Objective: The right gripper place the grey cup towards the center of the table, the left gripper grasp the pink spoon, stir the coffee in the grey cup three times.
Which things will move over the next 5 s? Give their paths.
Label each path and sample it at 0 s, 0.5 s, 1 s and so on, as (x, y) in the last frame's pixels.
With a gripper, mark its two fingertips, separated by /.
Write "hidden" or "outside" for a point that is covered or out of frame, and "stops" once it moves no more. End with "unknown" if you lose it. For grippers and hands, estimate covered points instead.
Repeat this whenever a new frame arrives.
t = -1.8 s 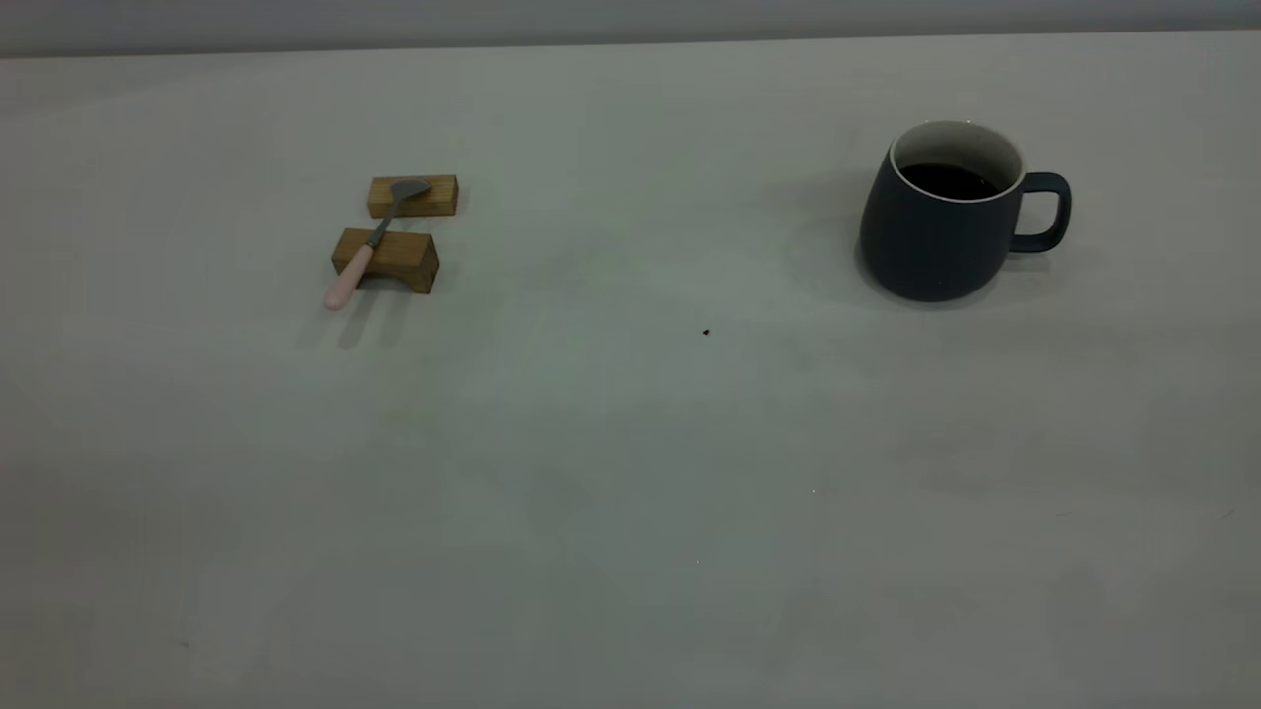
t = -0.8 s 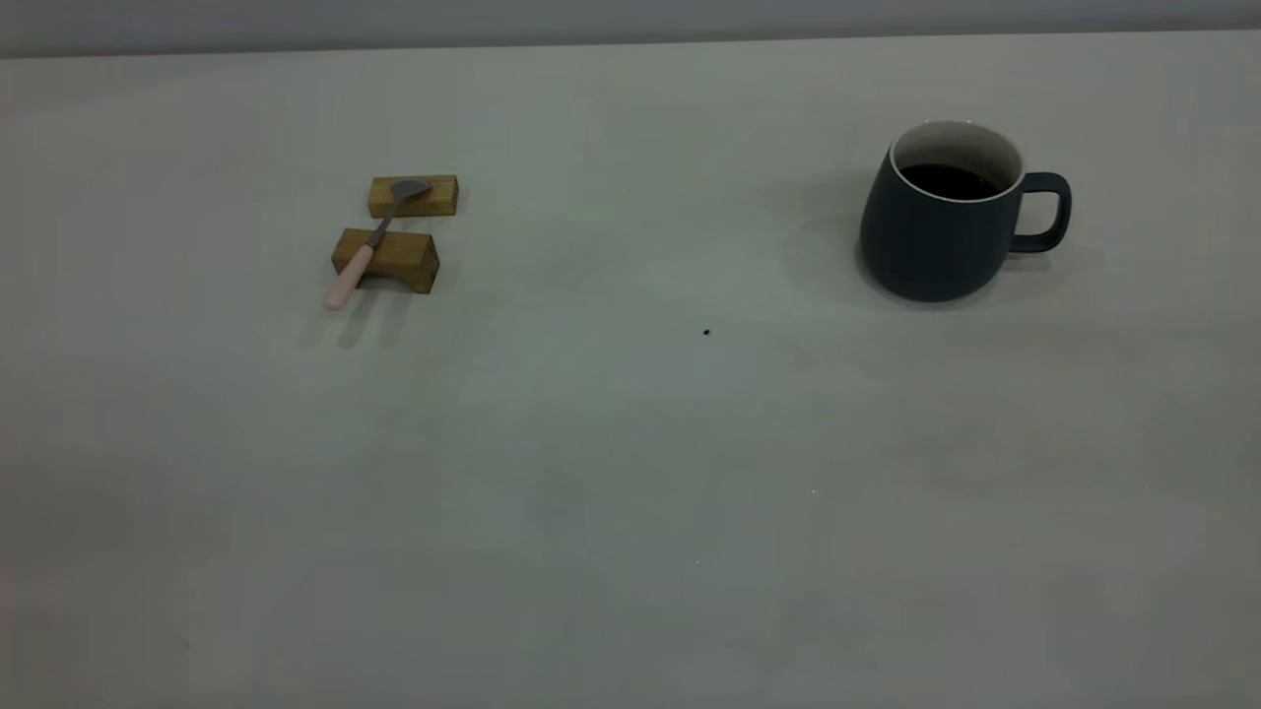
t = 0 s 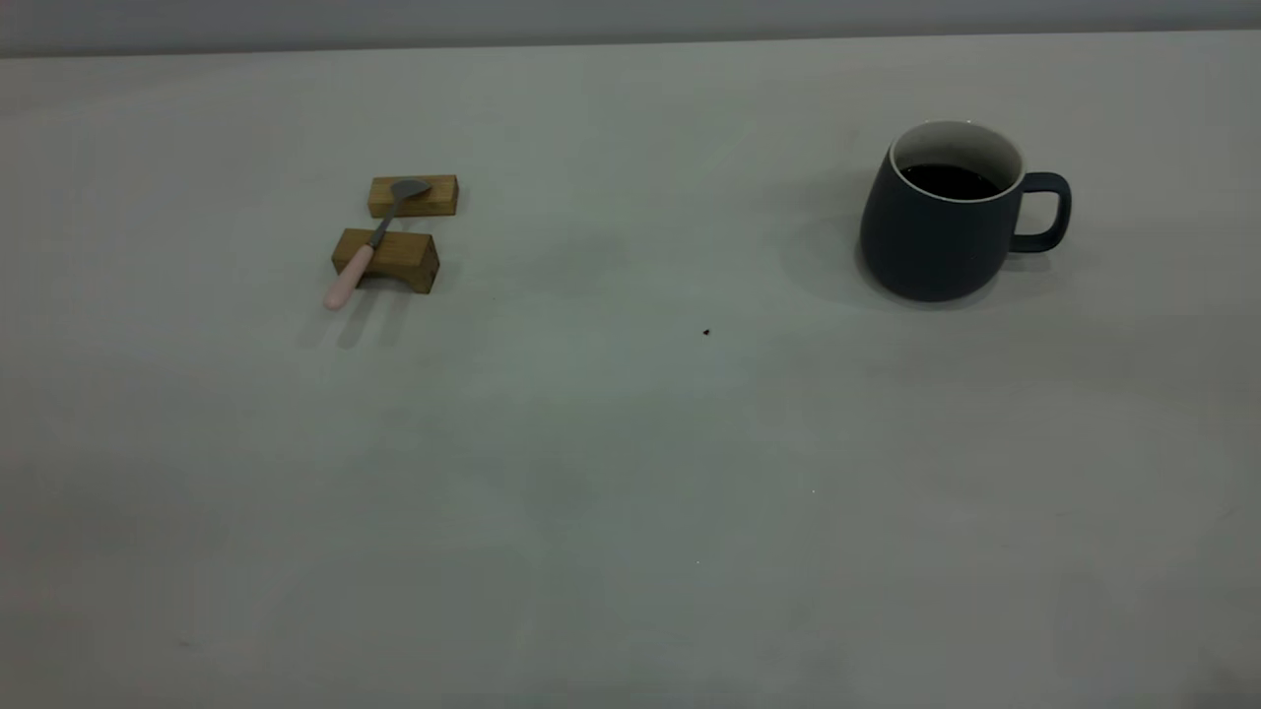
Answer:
grey cup: (954, 211) (954, 211) (954, 211) (954, 211) (954, 211) (920, 199) (829, 209) (735, 219) (642, 230) stops
robot's right gripper: outside outside (1131, 108)/(1165, 50) (1076, 151)/(1070, 101) (1061, 205)/(1052, 154) (1002, 210)/(1003, 162) (894, 214)/(891, 163) (731, 232)/(727, 178) (698, 215)/(697, 163) outside outside

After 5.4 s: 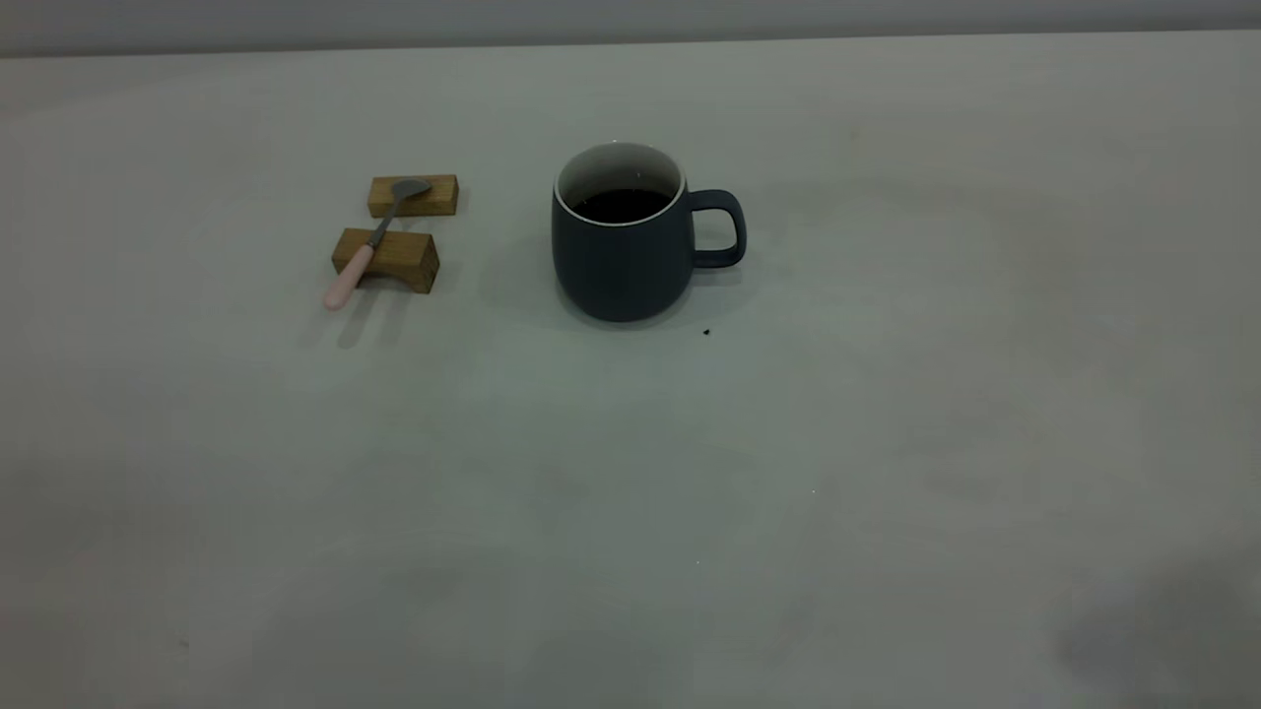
robot's left gripper: outside outside outside outside outside outside outside outside (182, 149)/(274, 141) (310, 217)/(386, 211) (318, 296)/(392, 292)

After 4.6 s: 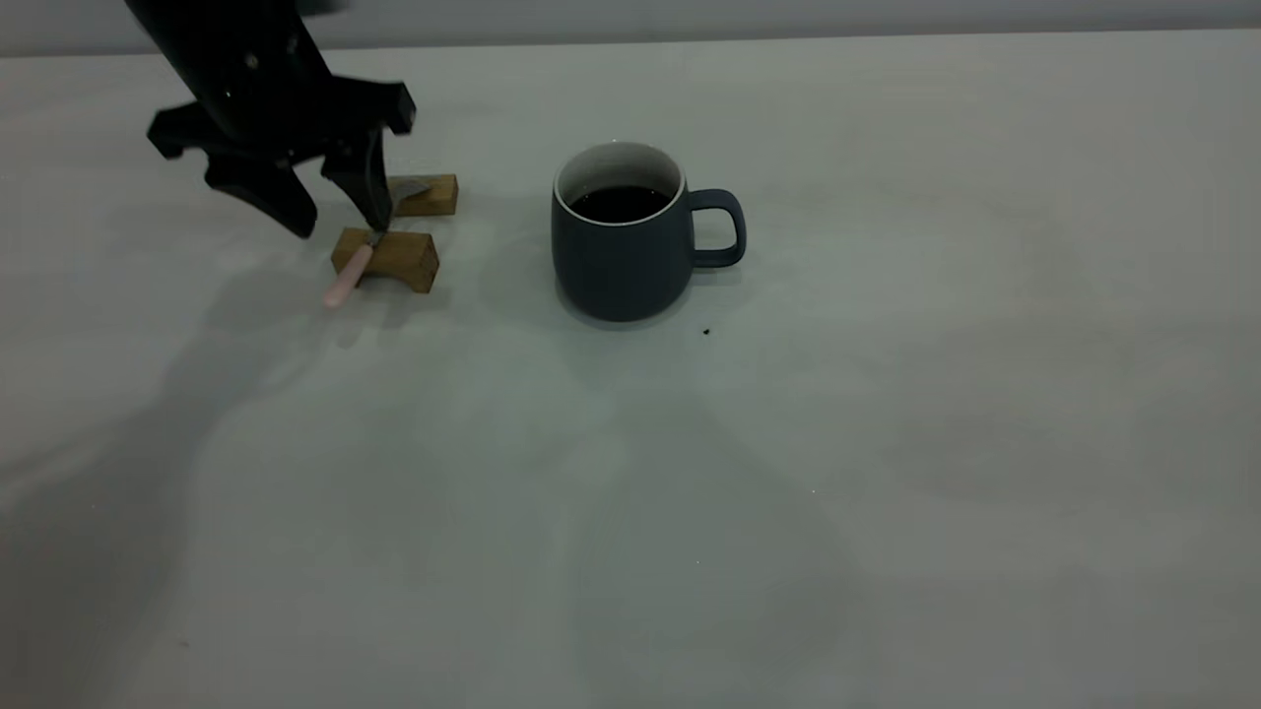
pink-handled spoon: (372, 244) (372, 244) (372, 244) (374, 142) hidden hidden hidden (606, 37) (613, 123) (640, 149) (638, 153)
robot's left gripper: (312, 229)/(388, 223) (319, 300)/(393, 297) (343, 301)/(398, 298) (364, 239)/(378, 237) (499, 65)/(513, 51) outside outside outside (679, 61)/(674, 57) (691, 124)/(686, 119) (682, 100)/(676, 94)

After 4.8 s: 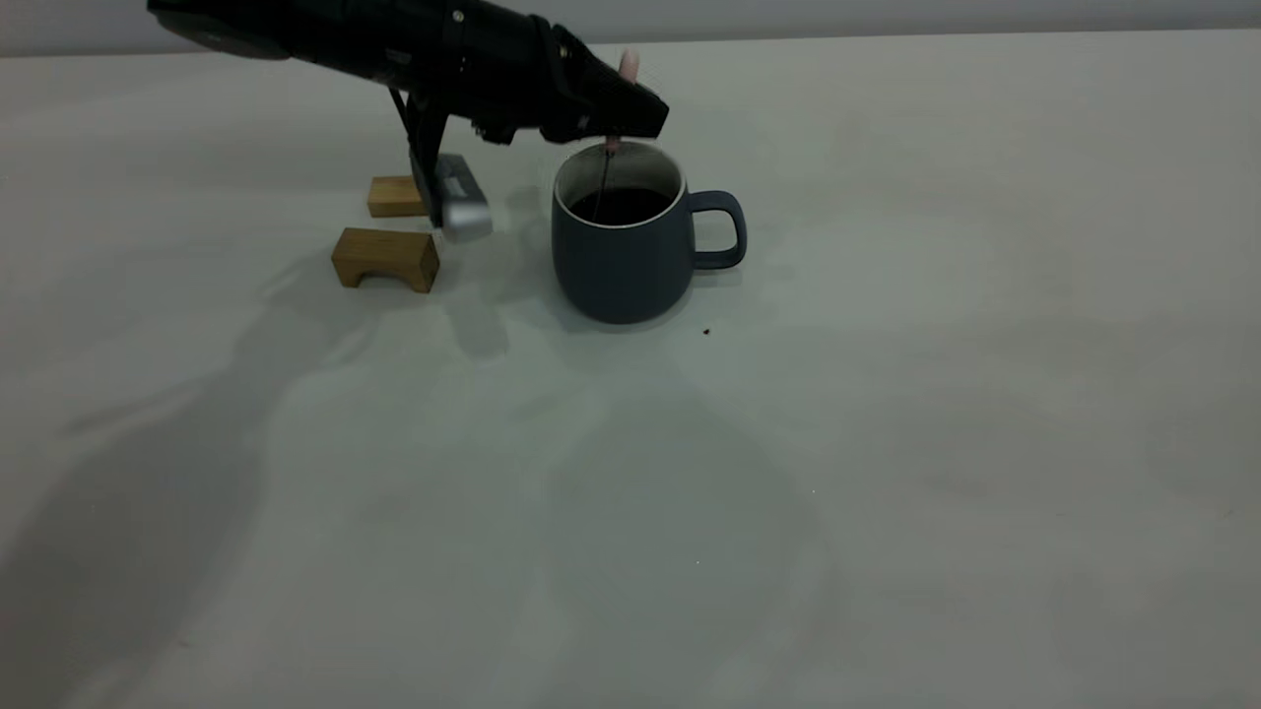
pink-handled spoon: (611, 154) (679, 152) (615, 173) (644, 178) (653, 183) (629, 189) (635, 201) (636, 224) stops
robot's left gripper: (663, 119)/(657, 114) (742, 115)/(737, 108) (669, 146)/(666, 140) (711, 119)/(706, 113) (681, 173)/(680, 165) (672, 170)/(671, 163) (674, 171)/(672, 163) (624, 243)/(648, 197) (318, 140)/(376, 108) outside outside

